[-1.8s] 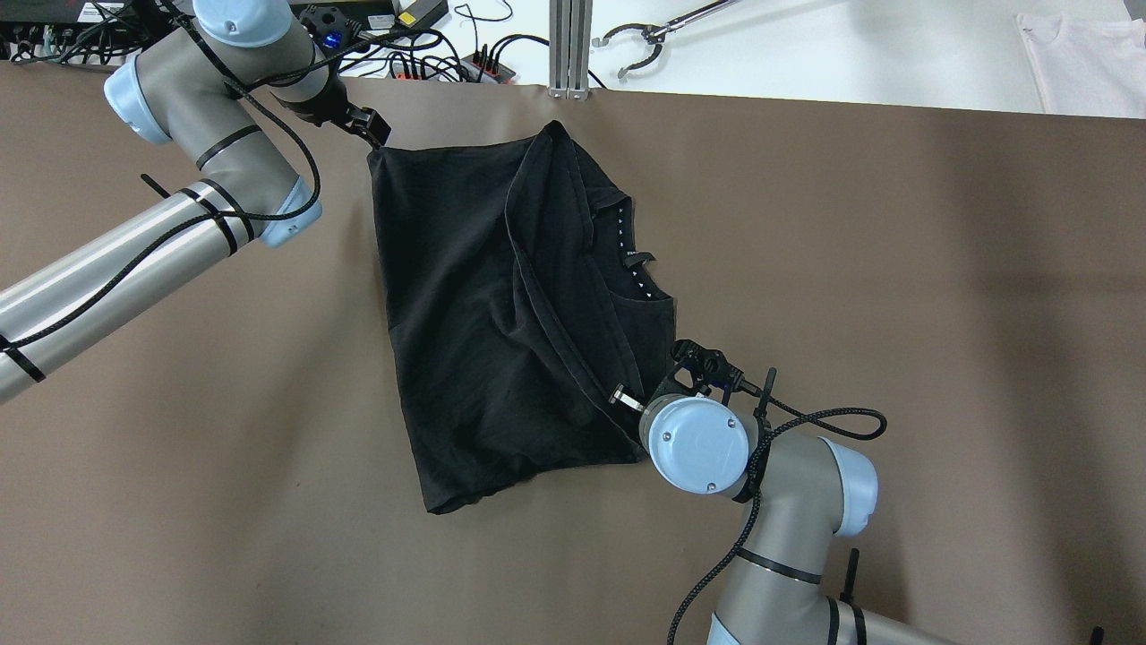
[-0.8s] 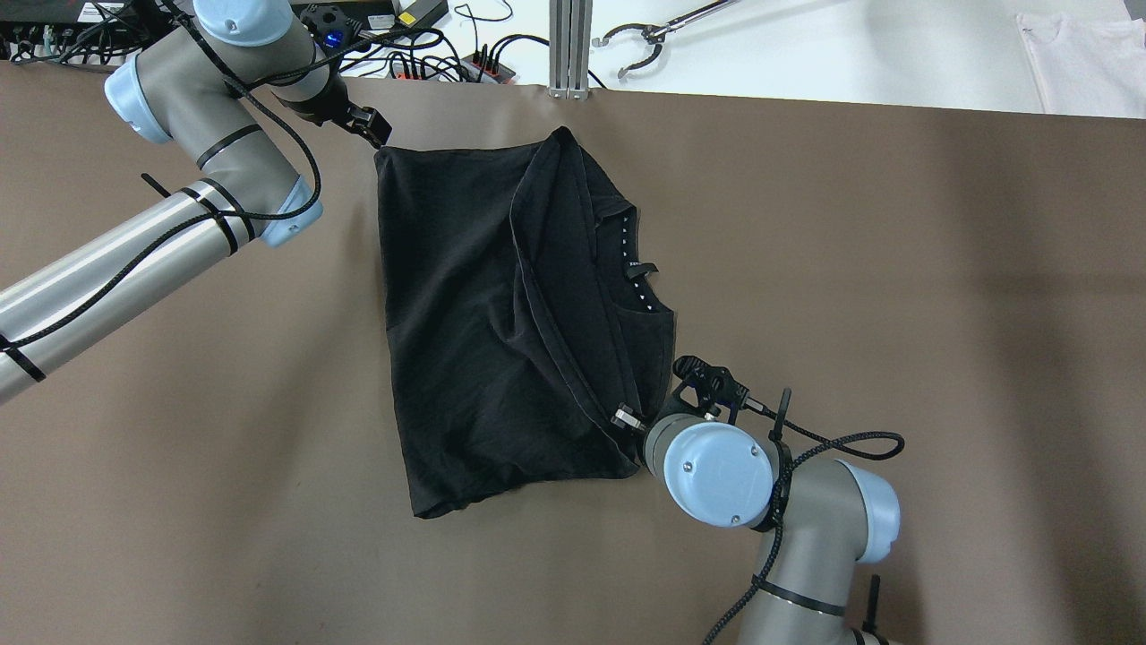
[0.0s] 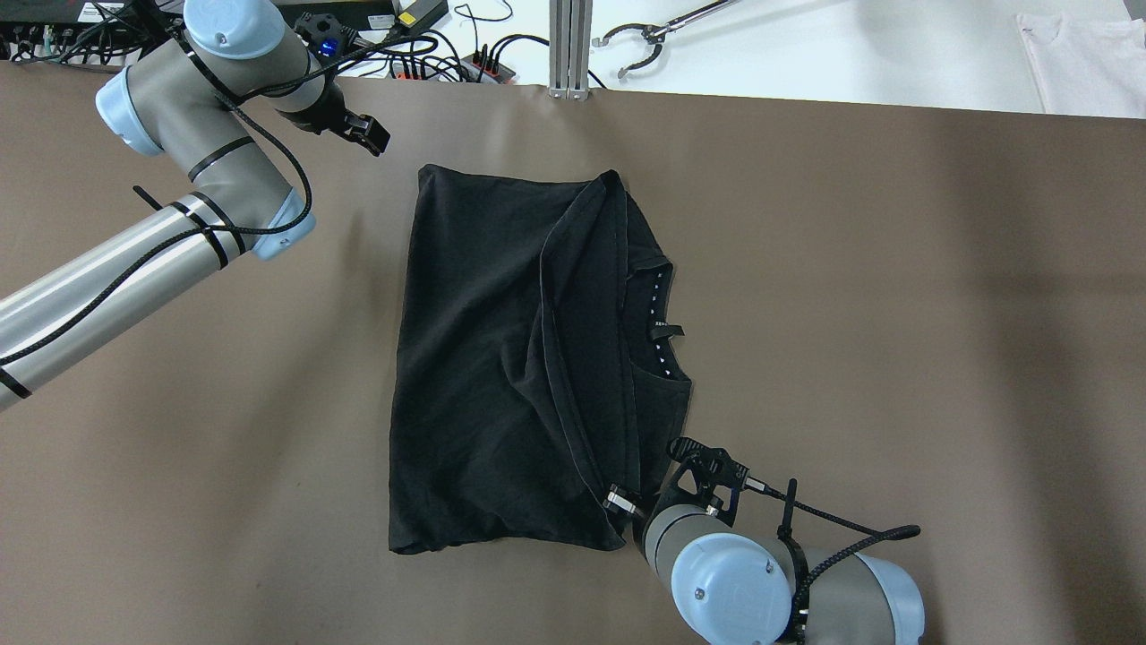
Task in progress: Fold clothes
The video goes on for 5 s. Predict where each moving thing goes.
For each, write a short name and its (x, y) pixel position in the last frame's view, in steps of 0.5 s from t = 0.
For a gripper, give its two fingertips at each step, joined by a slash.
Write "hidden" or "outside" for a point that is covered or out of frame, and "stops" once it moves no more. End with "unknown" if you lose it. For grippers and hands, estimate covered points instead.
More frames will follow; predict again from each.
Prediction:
black t-shirt: (530, 367) (530, 367) (530, 367) (530, 367) (530, 367) (530, 367) (532, 366) (545, 370) (550, 380) stops
robot's left gripper: (329, 129)/(382, 149) (330, 130)/(383, 150) (329, 130)/(382, 150) (328, 130)/(381, 150) (324, 134)/(377, 154) (322, 139)/(375, 158) (322, 142)/(375, 162) (330, 148)/(383, 167) (332, 148)/(384, 167) (341, 145)/(395, 161) (375, 209)/(432, 211)
robot's right gripper: (643, 505)/(646, 506) (618, 484)/(670, 494) (572, 502)/(627, 489) (577, 504)/(604, 493) (580, 501)/(601, 493) (591, 495)/(591, 495) (636, 477)/(636, 477) (662, 517)/(662, 517) (645, 554)/(646, 554) (643, 485)/(688, 482) (662, 431)/(728, 435)

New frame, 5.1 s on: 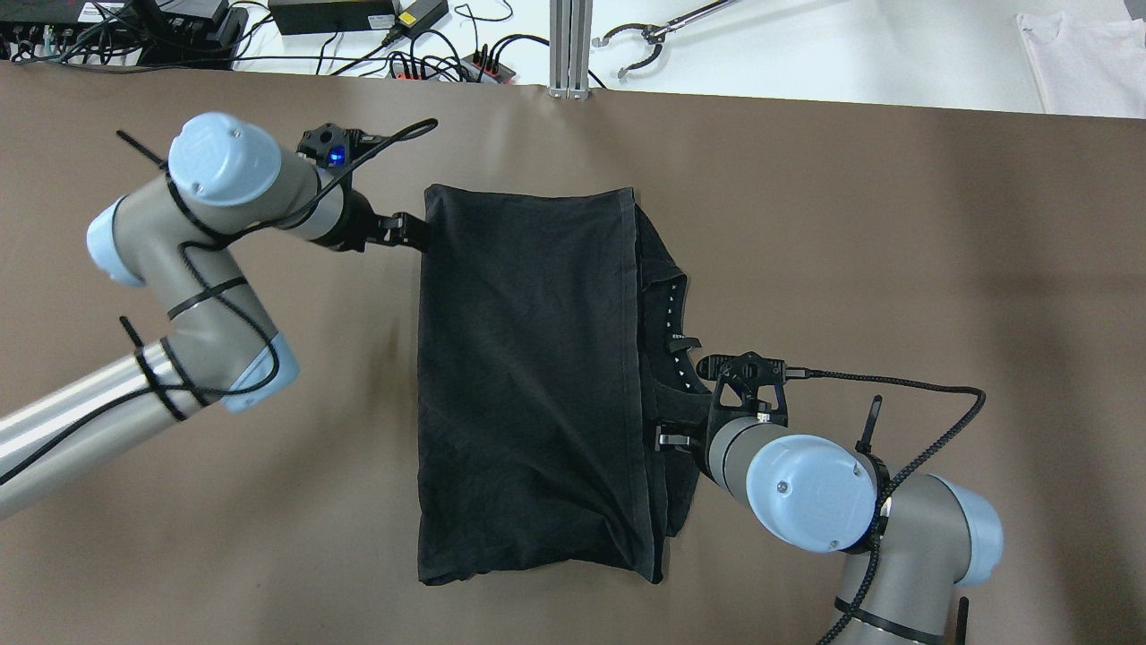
robot's left gripper: (371, 244)/(428, 244) (341, 395)/(401, 390) (373, 525)/(434, 517) (385, 560)/(446, 554) (397, 564)/(450, 559) (414, 564)/(461, 559) (430, 562)/(456, 560) (446, 560)/(447, 560) stops
robot's right gripper: (664, 429)/(730, 433) (667, 430)/(733, 435) (667, 432)/(733, 436) (667, 432)/(733, 436) (665, 433)/(732, 437) (665, 434)/(731, 438) (665, 434)/(731, 437) (665, 433)/(731, 441) (657, 479)/(718, 502) (639, 505)/(697, 532) (637, 507)/(688, 533)

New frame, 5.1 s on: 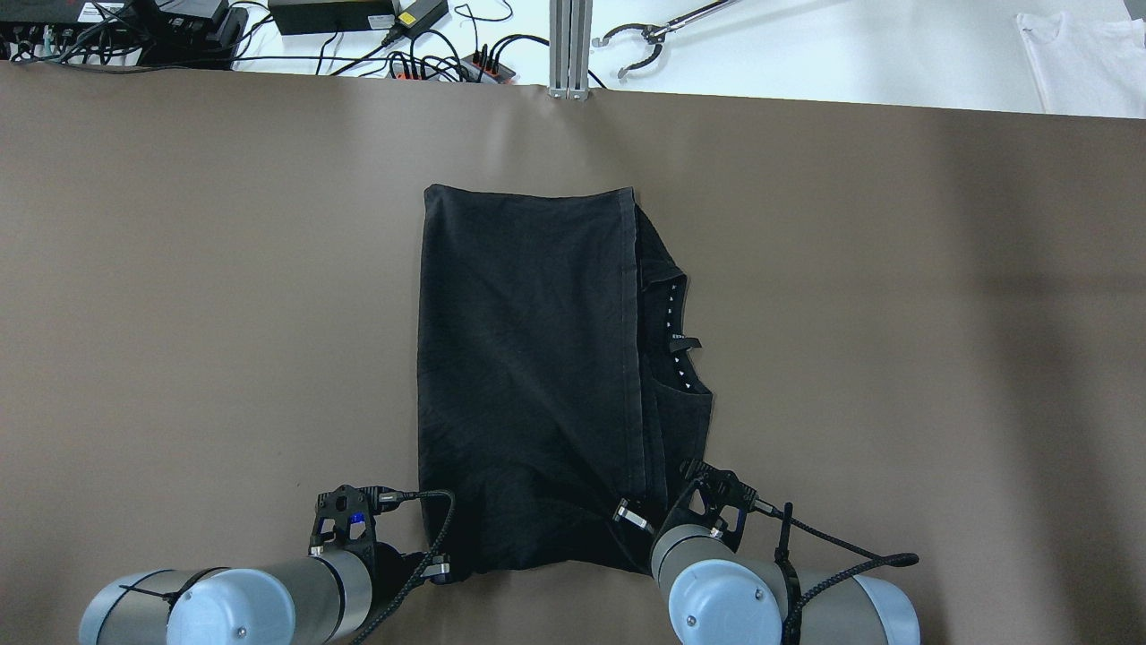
black t-shirt: (552, 383) (552, 383) (552, 385) (559, 405) (564, 410) (565, 371) (566, 358) (566, 348) (560, 329) (552, 308) (552, 306)
metal reacher grabber tool: (663, 30) (663, 30) (663, 30) (663, 30) (663, 30) (663, 30) (663, 30) (660, 33) (672, 27) (688, 19) (703, 11)
robot's left gripper: (443, 559)/(445, 558) (444, 558)/(445, 558) (447, 558)/(449, 557) (439, 568)/(441, 568) (430, 492)/(432, 492) (429, 373)/(431, 372) (435, 297)/(437, 297) (455, 257)/(457, 256) (444, 242)/(445, 242) (424, 224)/(454, 224) (402, 193)/(465, 191)
robot's right gripper: (643, 509)/(680, 528) (654, 508)/(664, 515) (655, 509)/(656, 510) (646, 556)/(648, 557) (675, 512)/(677, 513) (687, 420)/(688, 421) (700, 364)/(701, 365) (693, 321)/(694, 322) (675, 292)/(677, 293) (681, 248)/(705, 257) (654, 230)/(708, 255)

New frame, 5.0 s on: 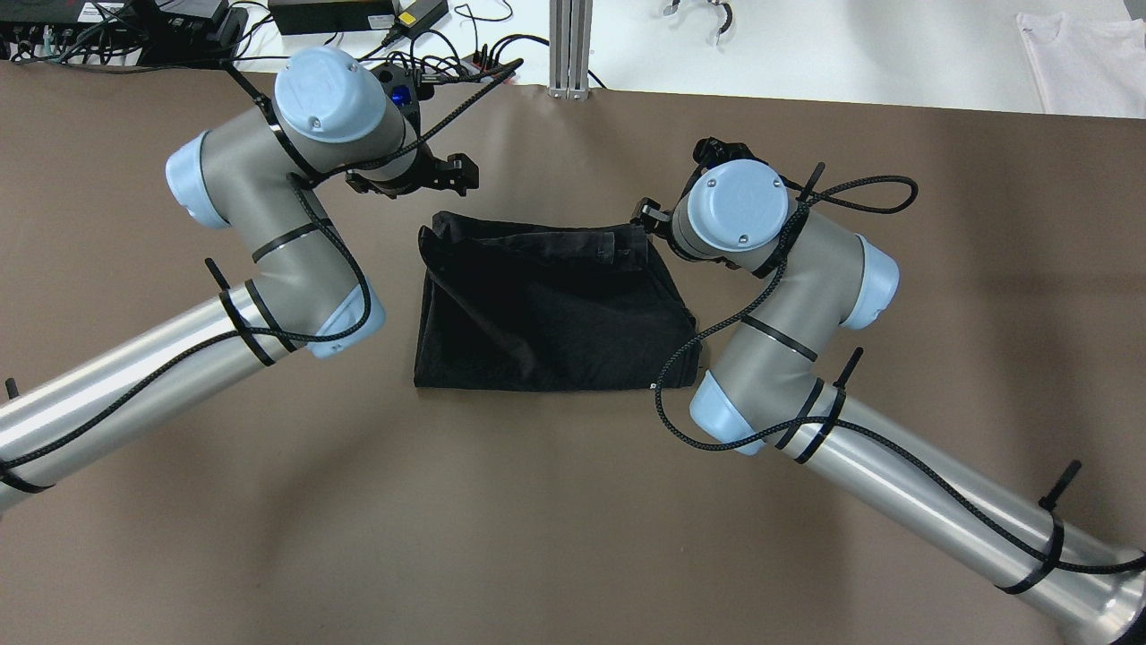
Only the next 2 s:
metal reacher grabber tool: (704, 11) hidden hidden hidden (766, 23)
robot's left gripper: (401, 190)/(464, 188) (268, 148)/(333, 154) outside/(30, 119) outside outside
robot's right gripper: (654, 231)/(709, 255) (800, 238)/(862, 237) (1088, 223)/outside outside outside

